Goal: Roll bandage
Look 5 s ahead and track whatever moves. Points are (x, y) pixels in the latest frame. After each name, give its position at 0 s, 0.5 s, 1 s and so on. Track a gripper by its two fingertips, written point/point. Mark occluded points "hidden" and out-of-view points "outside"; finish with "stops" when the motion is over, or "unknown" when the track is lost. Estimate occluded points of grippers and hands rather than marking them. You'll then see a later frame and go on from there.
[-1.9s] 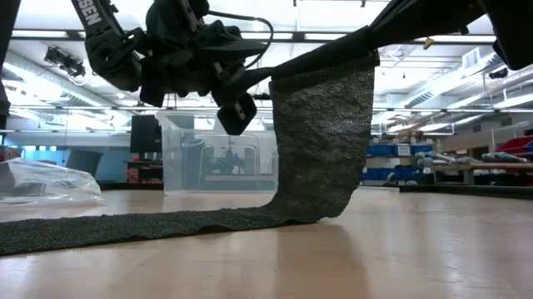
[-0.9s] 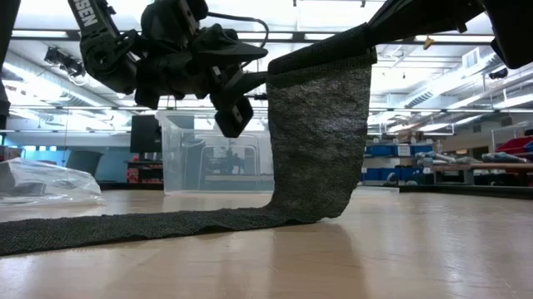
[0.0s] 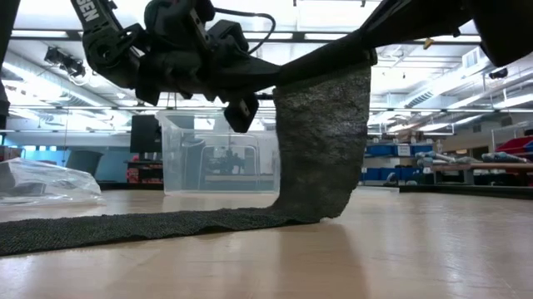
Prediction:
black elastic bandage: (285, 156) (257, 145) (251, 135) (301, 113) (331, 99) (329, 98) (328, 98) (325, 99) (323, 100) stops
robot's left gripper: (284, 73)/(283, 72) (285, 33)/(285, 33) outside outside outside outside outside outside outside outside outside
robot's right gripper: (358, 42)/(358, 37) outside outside (383, 11)/(380, 10) (414, 125)/(408, 127) (413, 110)/(394, 92) (403, 171)/(378, 144) (373, 206)/(349, 182) (367, 225)/(341, 204) (356, 219)/(356, 219) (356, 147)/(352, 143)

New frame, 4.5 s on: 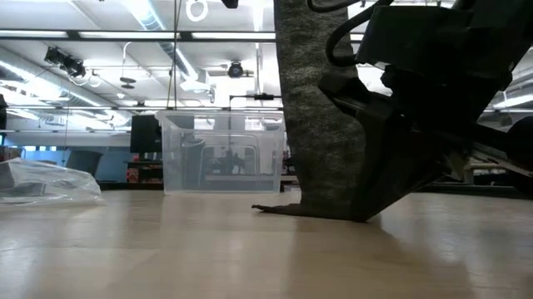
black elastic bandage: (322, 100) (321, 101) (318, 102) (314, 112) (306, 101) (311, 50) (335, 42) (336, 32) (345, 5) (336, 25) (331, 35)
robot's left gripper: outside outside outside outside outside (280, 20)/(280, 20) (291, 37)/(291, 37) (297, 41)/(297, 41) (296, 3)/(296, 3) (294, 41)/(294, 41) (290, 63)/(290, 63)
robot's right gripper: (356, 219)/(356, 219) (356, 147)/(352, 143) (357, 219)/(340, 207) (352, 217)/(352, 217) (318, 70)/(318, 70) outside outside outside outside outside outside

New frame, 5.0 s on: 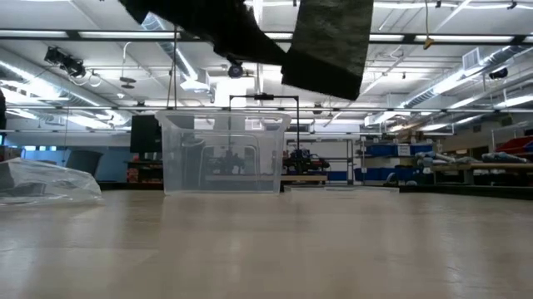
black elastic bandage: (331, 35) (305, 29) (294, 23) (291, 33) (289, 48) (305, 61) (294, 59) (302, 42) (316, 21) (325, 13) (310, 42)
robot's left gripper: (290, 63)/(290, 63) (263, 58)/(263, 58) (247, 59)/(247, 59) (232, 61)/(232, 61) (245, 89)/(245, 89) (244, 98)/(244, 98) (239, 95)/(239, 95) (222, 74)/(222, 74) outside outside outside
robot's right gripper: outside outside outside outside outside outside outside outside outside (335, 36)/(335, 36) (340, 33)/(340, 33)

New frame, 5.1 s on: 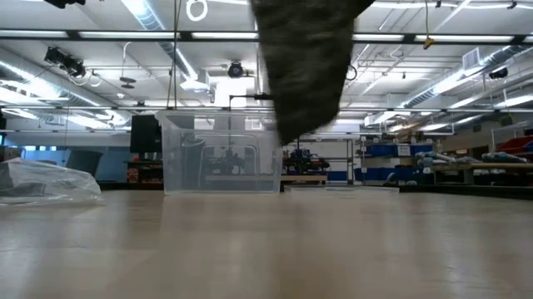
black elastic bandage: (306, 48) (275, 103) (307, 107) (326, 99) (337, 97) (342, 96) (336, 95) (345, 76) (328, 33) (301, 15) (301, 20)
robot's left gripper: outside outside outside outside outside outside outside outside outside (263, 12)/(263, 12) (260, 23)/(260, 23)
robot's right gripper: (342, 25)/(342, 25) (377, 20)/(373, 20) (391, 49)/(385, 64) (380, 61)/(369, 84) (400, 42)/(383, 74) (393, 71)/(381, 98) (384, 86)/(378, 100) (377, 37)/(377, 37) outside outside outside

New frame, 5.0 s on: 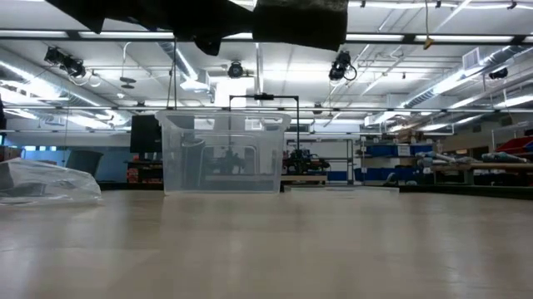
black elastic bandage: (301, 20) (313, 8) (295, 2) (321, 3) (341, 3) hidden hidden (318, 0) (309, 5) (325, 22) (351, 32)
robot's left gripper: (260, 23)/(260, 23) (262, 2)/(262, 2) outside outside outside outside outside outside outside outside outside
robot's right gripper: outside outside (317, 2)/(317, 2) (317, 19)/(320, 21) (316, 2)/(324, 8) outside outside/(381, 8) outside/(335, 7) outside/(337, 0) (357, 79)/(357, 80) (391, 154)/(391, 154)

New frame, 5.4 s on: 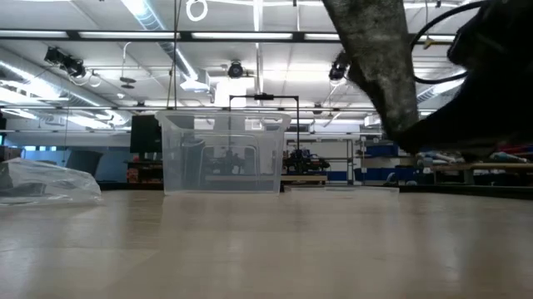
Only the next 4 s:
black elastic bandage: (371, 40) (352, 42) (333, 45) (331, 42) (348, 8) hidden hidden hidden hidden
robot's left gripper: outside outside (269, 37)/(269, 37) (286, 64)/(286, 64) outside outside outside outside outside
robot's right gripper: (399, 143)/(399, 143) outside outside outside outside outside outside outside outside

